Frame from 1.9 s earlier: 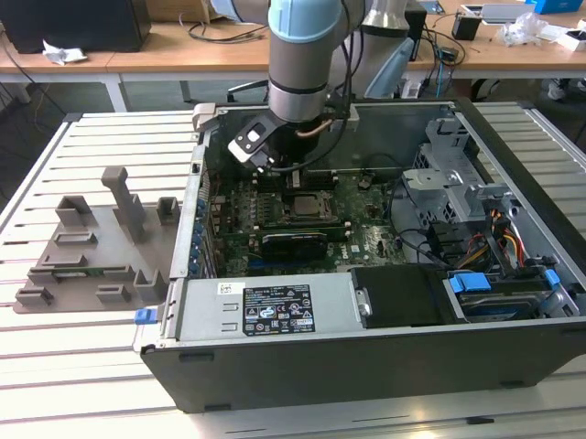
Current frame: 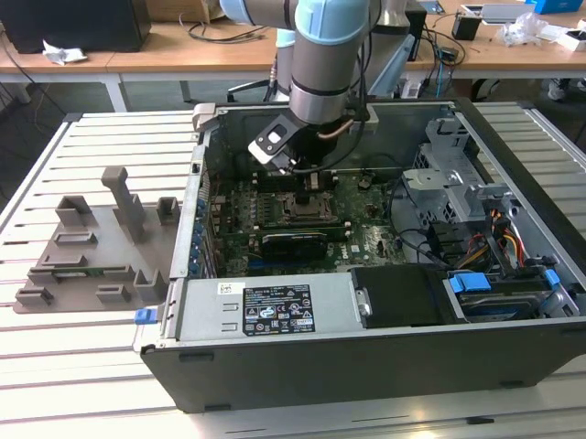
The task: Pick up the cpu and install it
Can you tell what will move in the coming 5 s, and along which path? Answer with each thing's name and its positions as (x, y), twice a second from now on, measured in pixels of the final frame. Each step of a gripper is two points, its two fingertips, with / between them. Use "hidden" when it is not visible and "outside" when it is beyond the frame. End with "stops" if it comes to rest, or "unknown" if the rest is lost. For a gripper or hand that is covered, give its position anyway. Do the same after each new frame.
gripper: (302, 206)/(302, 206) (302, 209)/(302, 209) (309, 210)/(309, 210) (315, 208)/(315, 208) (315, 201)/(315, 201) (306, 202)/(306, 202) (293, 204)/(293, 204) (285, 205)/(285, 205) stops

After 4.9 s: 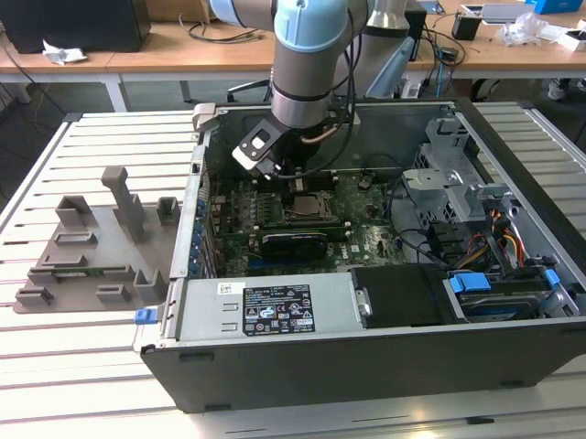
gripper: (287, 205)/(287, 205) (289, 203)/(289, 203) (293, 201)/(293, 200) (311, 203)/(311, 203) (315, 197)/(315, 197) (316, 185)/(316, 184) (316, 177)/(316, 177) (326, 177)/(326, 177) stops

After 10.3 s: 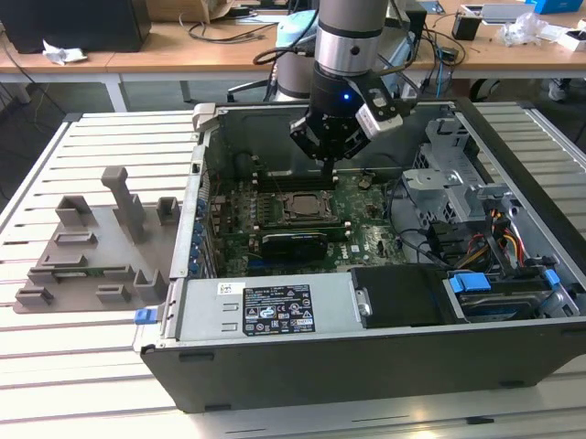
metal CPU socket lever: (277, 185) (277, 185) (277, 185) (277, 185) (277, 185) (277, 185) (278, 184) (280, 182) (288, 182) (299, 184) (299, 184)
gripper: (326, 182)/(326, 182) (326, 173)/(326, 173) (309, 173)/(309, 173) (283, 171)/(283, 171) (269, 169)/(269, 169) (259, 168)/(258, 168) (262, 170)/(262, 170) (271, 170)/(271, 170) (278, 171)/(278, 171) (282, 172)/(281, 172) (284, 172)/(284, 172)

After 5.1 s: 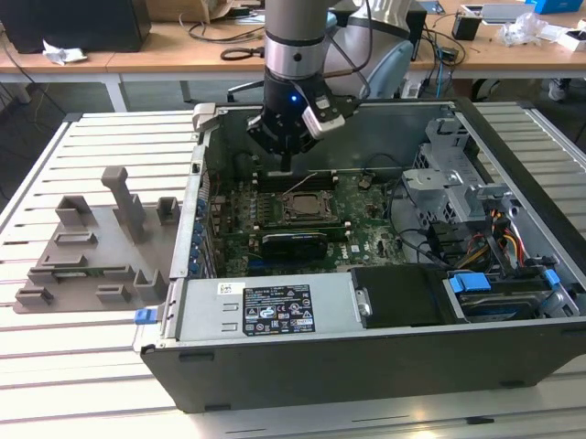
gripper: (286, 174)/(285, 174) (289, 179)/(289, 179) (293, 184)/(292, 184) (300, 186)/(300, 186) (308, 188)/(308, 188) (311, 191)/(311, 191) (313, 192)/(312, 192) (313, 194)/(313, 194) stops

